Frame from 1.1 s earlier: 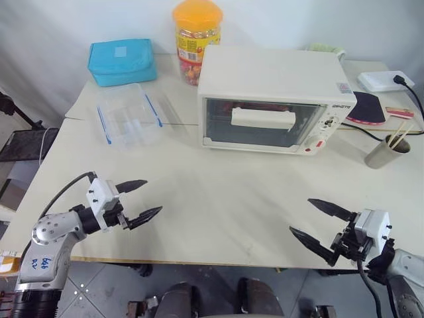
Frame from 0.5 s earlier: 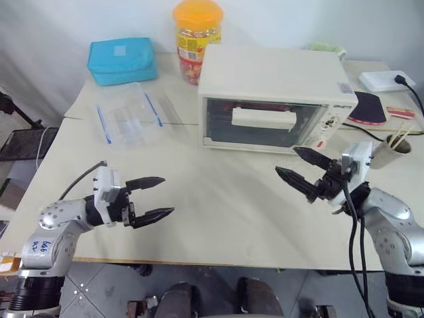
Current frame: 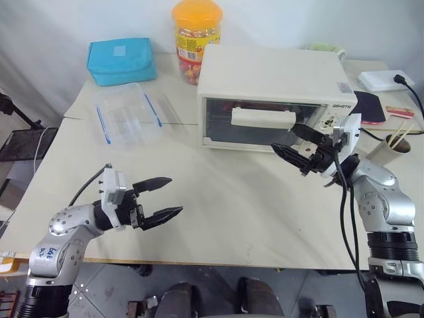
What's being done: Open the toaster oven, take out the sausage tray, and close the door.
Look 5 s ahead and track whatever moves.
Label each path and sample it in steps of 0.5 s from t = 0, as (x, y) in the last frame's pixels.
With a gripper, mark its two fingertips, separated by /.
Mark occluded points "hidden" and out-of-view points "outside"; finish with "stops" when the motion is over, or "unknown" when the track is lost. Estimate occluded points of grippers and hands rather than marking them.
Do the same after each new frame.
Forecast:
glass oven door with white handle: (260, 124) (256, 140) (257, 151) (257, 168) (253, 171) (249, 173) (244, 173) (244, 172) (245, 172) (249, 172) (254, 172)
metal baking tray: (256, 103) (256, 103) (256, 103) (256, 103) (256, 103) (256, 103) (255, 103) (252, 102) (252, 112) (256, 138) (253, 153)
red sausage: (229, 103) (229, 103) (229, 103) (229, 103) (229, 103) (228, 103) (224, 102) (223, 102) (227, 111) (236, 134) (236, 150)
red sausage: (240, 103) (240, 103) (240, 103) (240, 103) (240, 103) (239, 103) (234, 103) (232, 102) (237, 112) (245, 136) (244, 152)
long red sausage: (269, 105) (269, 105) (269, 105) (269, 105) (269, 105) (268, 105) (263, 105) (262, 104) (264, 115) (271, 141) (270, 157)
left gripper: (172, 180)/(184, 208) (179, 159)/(189, 180) (203, 121)/(204, 124) (219, 148)/(221, 150) (207, 156)/(213, 165) (195, 162)/(206, 177) (190, 154)/(204, 171) (201, 127)/(216, 144) (204, 121)/(218, 136) (197, 136)/(208, 146) (193, 150)/(201, 154)
right gripper: (289, 126)/(270, 144) (281, 147)/(262, 176) (285, 163)/(266, 193) (318, 196)/(297, 220) (293, 152)/(270, 178) (270, 115)/(248, 140) (257, 106)/(246, 121) (248, 107)/(246, 116) (248, 121)/(249, 126) (252, 149)/(253, 156) (252, 167)/(253, 176)

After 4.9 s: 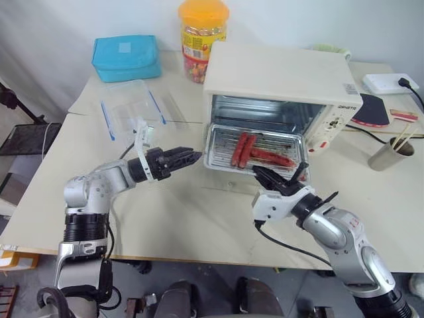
glass oven door with white handle: (254, 172) (253, 172) (253, 172) (250, 172) (247, 173) (252, 167) (264, 124) stops
metal baking tray: (256, 153) (241, 155) (227, 157) (193, 171) (142, 178) (129, 177) (142, 187) (214, 193) (246, 206) stops
red sausage: (238, 149) (226, 154) (213, 159) (182, 176) (126, 189) (115, 189) (125, 198) (192, 197) (245, 208) (269, 211) (270, 211)
red sausage: (247, 151) (234, 155) (221, 159) (190, 175) (136, 185) (123, 184) (134, 194) (200, 197) (254, 209) (278, 213) (278, 213)
long red sausage: (272, 157) (261, 159) (249, 161) (220, 172) (169, 170) (156, 164) (170, 178) (237, 200) (273, 228) (297, 237) (299, 237)
left gripper: (193, 149)/(202, 154) (192, 152)/(197, 156) (191, 154)/(191, 159) (167, 170)/(166, 175) (119, 185)/(120, 190) (108, 186)/(110, 191) (120, 193)/(121, 198) (188, 187)/(185, 192) (227, 190)/(223, 193) (228, 191)/(224, 193) (170, 187)/(175, 215)
right gripper: (252, 166)/(254, 175) (249, 169)/(248, 182) (246, 172)/(242, 189) (268, 182)/(263, 198) (311, 195)/(311, 197) (287, 184)/(288, 187) (307, 122)/(305, 126) (339, 196)/(327, 216) (340, 213)/(323, 247) (342, 210)/(325, 243) (327, 203)/(315, 238)

